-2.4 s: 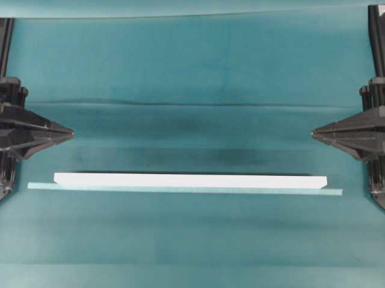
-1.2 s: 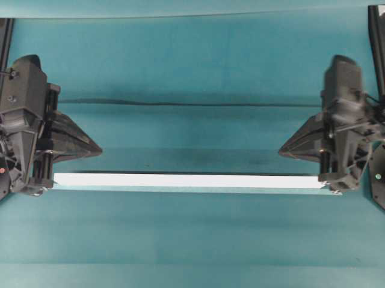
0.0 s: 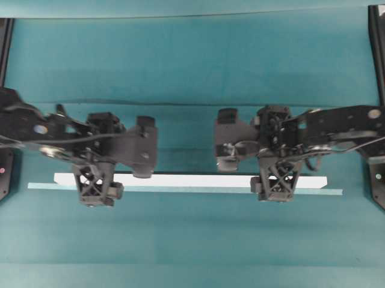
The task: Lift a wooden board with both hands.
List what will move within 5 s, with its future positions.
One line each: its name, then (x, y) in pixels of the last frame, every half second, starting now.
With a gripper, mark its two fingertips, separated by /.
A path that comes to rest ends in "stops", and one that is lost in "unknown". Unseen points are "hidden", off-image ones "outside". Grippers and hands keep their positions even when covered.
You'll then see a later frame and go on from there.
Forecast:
long white wooden board: (191, 181) (191, 181) (191, 181) (191, 181) (191, 181) (189, 180) (187, 174) (190, 166) (193, 158) (193, 151) (192, 143)
left gripper: (112, 147)/(105, 191) (121, 153)/(116, 196) (122, 157)/(118, 198) (121, 162)/(117, 196) (118, 170)/(116, 189) (114, 172)/(113, 185) (108, 165)/(106, 179) (103, 158)/(102, 173) (98, 151)/(97, 167) (92, 142)/(90, 160) (84, 133)/(82, 153)
right gripper: (263, 141)/(265, 186) (257, 152)/(260, 196) (257, 158)/(260, 201) (257, 164)/(260, 198) (258, 172)/(259, 191) (257, 175)/(258, 187) (258, 169)/(259, 183) (265, 160)/(265, 175) (271, 151)/(271, 167) (276, 143)/(276, 160) (280, 134)/(281, 154)

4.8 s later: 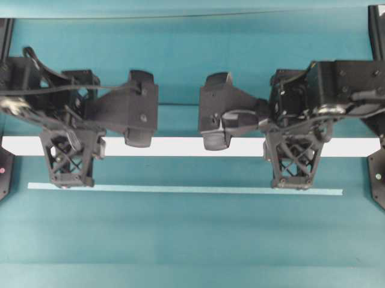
long white wooden board: (192, 146) (190, 138) (188, 129) (189, 129) (191, 129) (191, 134) (190, 147) (191, 157) (191, 163) (189, 170) (190, 176)
left gripper: (88, 137)/(86, 156) (76, 127)/(74, 147) (62, 114)/(60, 137) (66, 115)/(64, 137) (70, 115)/(68, 138) (78, 122)/(76, 143) (92, 137)/(90, 155) (105, 148)/(103, 163) (112, 154)/(111, 168) (114, 159)/(113, 173) (115, 168)/(116, 181)
right gripper: (279, 138)/(279, 157) (285, 129)/(285, 150) (294, 121)/(294, 144) (292, 120)/(292, 143) (291, 119)/(291, 142) (286, 125)/(286, 146) (275, 140)/(275, 158) (267, 151)/(266, 166) (262, 157)/(261, 171) (256, 166)/(256, 179) (254, 172)/(254, 185)

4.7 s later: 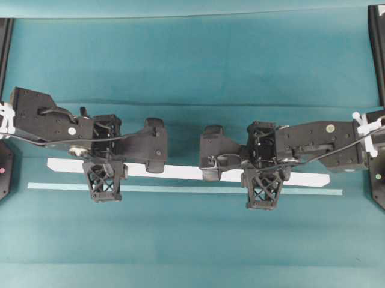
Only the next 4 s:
long white wooden board: (188, 172) (190, 178) stops
left gripper: (114, 161)/(114, 174) (116, 171)/(116, 183) (116, 171)/(117, 185) (115, 167)/(116, 189) (113, 163)/(115, 193) (111, 157)/(113, 192) (106, 148)/(107, 184) (101, 139)/(101, 175) (90, 123)/(88, 163)
right gripper: (254, 170)/(254, 183) (254, 173)/(254, 186) (254, 173)/(254, 187) (254, 171)/(255, 190) (255, 168)/(255, 193) (255, 159)/(255, 190) (255, 142)/(254, 176) (255, 124)/(252, 161) (275, 106)/(274, 148)

